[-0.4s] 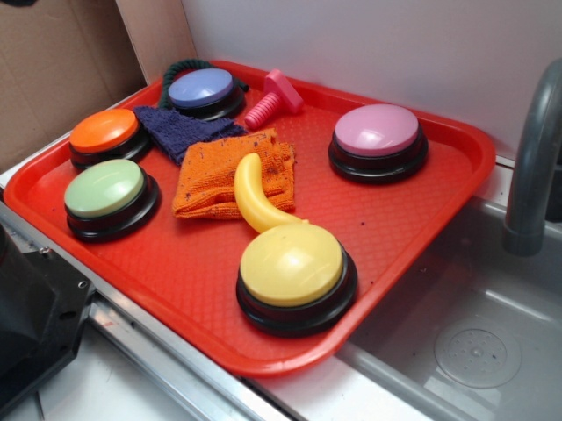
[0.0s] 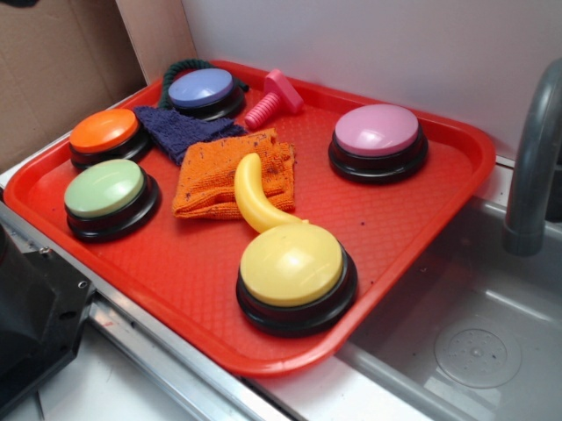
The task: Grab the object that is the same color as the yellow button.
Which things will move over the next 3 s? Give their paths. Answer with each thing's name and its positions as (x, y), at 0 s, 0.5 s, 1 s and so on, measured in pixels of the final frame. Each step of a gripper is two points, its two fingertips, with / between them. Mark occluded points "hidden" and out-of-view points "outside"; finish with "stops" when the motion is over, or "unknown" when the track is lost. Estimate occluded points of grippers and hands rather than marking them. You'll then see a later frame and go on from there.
yellow toy banana: (259, 201) (259, 201) (259, 201) (259, 201) (261, 201) (257, 202) (241, 201)
yellow button: (296, 279) (296, 279) (296, 279) (296, 279) (296, 279) (291, 284) (288, 288)
robot's right gripper: outside/(31, 4) (27, 35)/(82, 42) (116, 94)/(186, 97) (196, 159)/(266, 153) (232, 200)/(300, 194) (247, 206)/(291, 202) (215, 153)/(256, 157)

